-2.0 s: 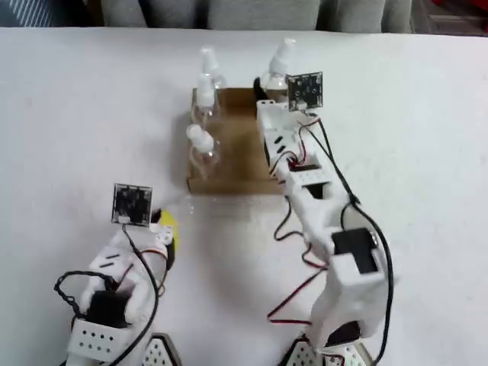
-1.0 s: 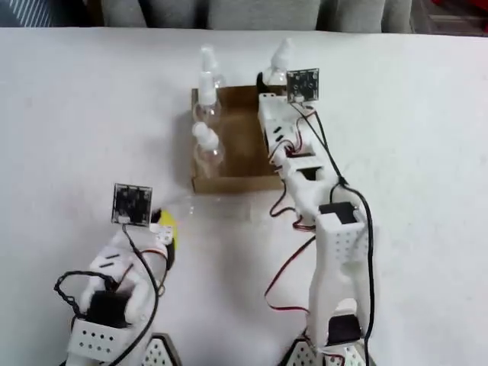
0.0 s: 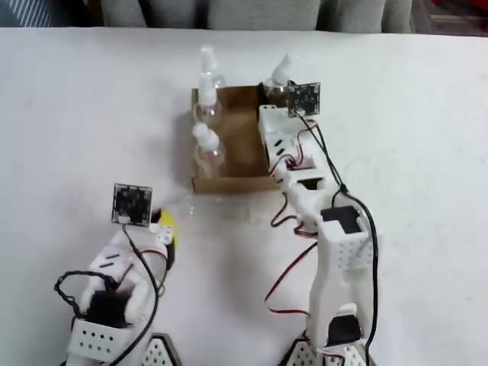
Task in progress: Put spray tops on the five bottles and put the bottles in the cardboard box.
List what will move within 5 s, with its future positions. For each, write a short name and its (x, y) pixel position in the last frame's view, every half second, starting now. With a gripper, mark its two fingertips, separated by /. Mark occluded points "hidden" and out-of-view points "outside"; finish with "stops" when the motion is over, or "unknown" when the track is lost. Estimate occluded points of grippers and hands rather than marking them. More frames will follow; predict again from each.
right gripper: (261, 82)/(291, 81) (259, 82)/(289, 80) (258, 87)/(289, 83) (257, 96)/(295, 90) (257, 93)/(304, 89) (259, 87)/(308, 84) (261, 80)/(312, 79) (267, 68)/(321, 66) (289, 63)/(342, 63) (321, 105)/(349, 105) (283, 170)/(295, 170)

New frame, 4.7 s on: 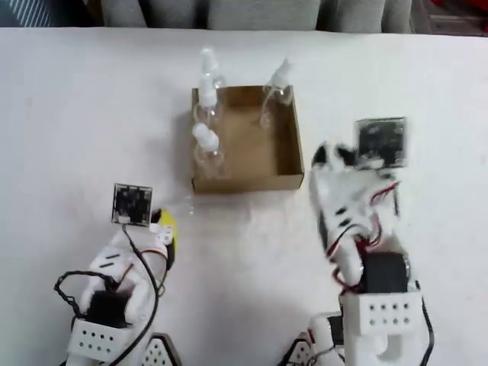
clear plastic bottle: (213, 207) (213, 207) (213, 207) (212, 208) (211, 212) (211, 217) (212, 222) hidden hidden (213, 230) (213, 231)
left gripper: (159, 210)/(163, 209) (147, 214)/(152, 214) (142, 216)/(147, 216) (142, 216)/(147, 216) (142, 216)/(147, 216) (142, 216)/(147, 216) (141, 216)/(147, 215) (136, 214)/(141, 213) (132, 213)/(137, 213) stops
right gripper: (323, 144)/(339, 146) (256, 188)/(266, 186) (215, 201)/(223, 198) (203, 192)/(212, 188) (201, 198)/(209, 192) (201, 216)/(208, 206) (200, 232)/(209, 204) (193, 238)/(200, 194) (192, 240)/(195, 189) (247, 239)/(270, 186) (299, 237)/(332, 193)

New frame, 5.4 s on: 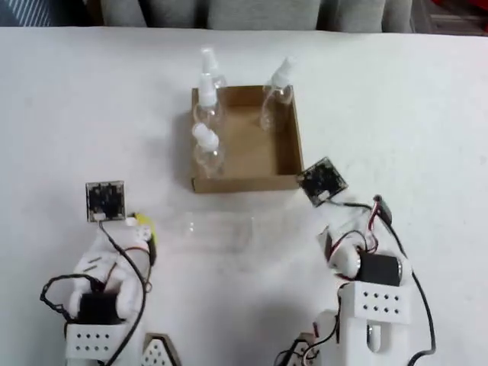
white spray top with tube: (339, 211) hidden hidden hidden hidden hidden hidden hidden hidden (183, 276) (183, 276)
left gripper: (132, 213)/(137, 213) (132, 213)/(137, 213) (132, 213)/(137, 213) (120, 217)/(126, 216) (101, 223)/(107, 222) (65, 208)/(72, 206) (29, 193)/(37, 191) outside outside (55, 158)/(65, 167) (121, 185)/(128, 206)
right gripper: (336, 236)/(376, 199) (334, 229)/(366, 199) (337, 221)/(358, 201) (343, 213)/(360, 201) (352, 204)/(368, 195) (284, 242)/(297, 230) (216, 281)/(227, 265) (207, 286)/(214, 249) (216, 274)/(228, 232) (249, 245)/(272, 220) (276, 231)/(295, 216)

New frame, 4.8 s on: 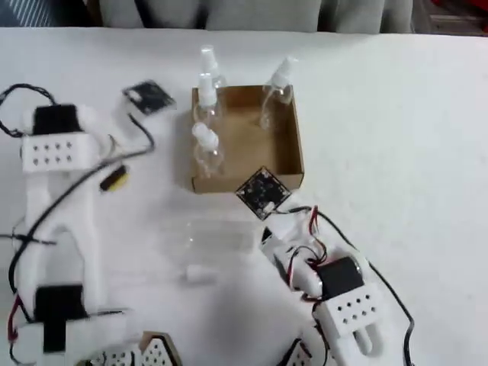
left gripper: (103, 156)/(114, 175) (149, 229)/(149, 252) (169, 267)/(172, 296) (182, 273)/(184, 302) (184, 270)/(186, 299) (186, 266)/(188, 295) (188, 264)/(190, 292) (192, 266)/(194, 290) (197, 268)/(197, 287) (196, 268)/(197, 284) (160, 253)/(166, 264)
right gripper: (267, 237)/(286, 220) (291, 223)/(309, 210) (363, 239)/(377, 236) (363, 239)/(377, 236) (363, 239)/(377, 237) (362, 239)/(377, 237) (362, 239)/(377, 237) (362, 239)/(377, 237) (362, 239)/(377, 237) (362, 239)/(377, 237) (356, 239)/(371, 237)

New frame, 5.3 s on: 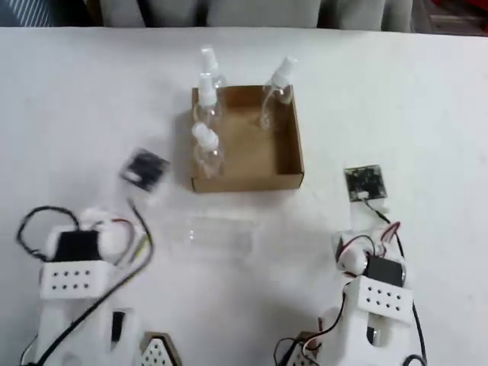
left gripper: (121, 239)/(134, 245) (75, 228)/(88, 227) (72, 227)/(85, 226) (72, 227)/(85, 226) (72, 227)/(85, 226) (72, 227)/(85, 226) (72, 227)/(85, 226) (72, 227)/(85, 226) (72, 227)/(85, 226) (73, 226)/(86, 225) (78, 223)/(91, 222)
right gripper: (348, 239)/(363, 236) (278, 222)/(294, 208) (218, 256)/(232, 236) (207, 254)/(221, 233) (195, 246)/(210, 219) (192, 246)/(203, 211) (192, 252)/(198, 211) (193, 254)/(197, 214) (194, 253)/(198, 218) (201, 248)/(207, 219) (235, 233)/(251, 207)

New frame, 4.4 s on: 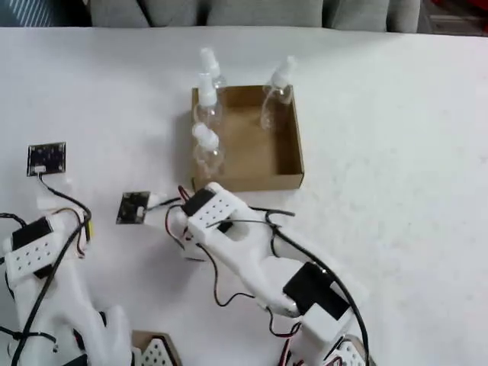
clear plastic bottle: hidden hidden hidden hidden (255, 234) (251, 233) (245, 231) (248, 229) stops
white spray top with tube: hidden hidden hidden hidden (130, 133) (152, 111) (181, 86) (185, 106) (193, 116) (203, 124) (211, 136)
left gripper: (72, 227)/(85, 226) (77, 223)/(90, 222) (88, 215)/(102, 213) (104, 188)/(119, 185) (123, 142)/(139, 136) (148, 95)/(169, 91) (170, 66)/(195, 65) (171, 85)/(195, 81) (178, 96)/(203, 91) (188, 103)/(213, 98) (196, 118)/(221, 113)
right gripper: (194, 252)/(198, 221) (228, 236)/(243, 210) (257, 237)/(279, 214) (253, 249)/(277, 226) (238, 239)/(265, 218) (226, 233)/(254, 211) (218, 234)/(244, 211) (223, 230)/(248, 208) stops

